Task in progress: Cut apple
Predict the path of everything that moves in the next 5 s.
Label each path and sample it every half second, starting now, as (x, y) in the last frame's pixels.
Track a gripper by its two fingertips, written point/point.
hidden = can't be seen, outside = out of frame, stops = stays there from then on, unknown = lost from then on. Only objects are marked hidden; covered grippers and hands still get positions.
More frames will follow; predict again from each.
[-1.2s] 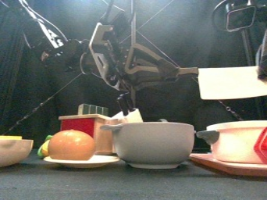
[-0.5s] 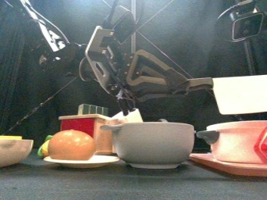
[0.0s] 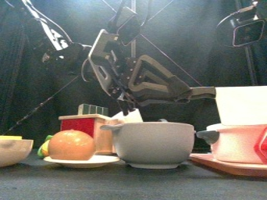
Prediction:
toy cleaver with white blade: (239, 104) (242, 113) (243, 120) (244, 123) (244, 127) (245, 133) (244, 129) (240, 107) (233, 81) (221, 69) (195, 67)
left gripper: (191, 93)/(189, 100) (195, 102)/(191, 109) (196, 106)/(192, 113) (197, 109)/(193, 116) (197, 111)/(193, 119) (198, 115)/(194, 122) (197, 112)/(193, 119) (191, 93)/(188, 101) (181, 70)/(179, 78) (168, 58)/(166, 66) (150, 57)/(148, 64)
right gripper: outside outside outside outside outside outside outside outside outside (247, 66)/(249, 68) (225, 64)/(228, 70)

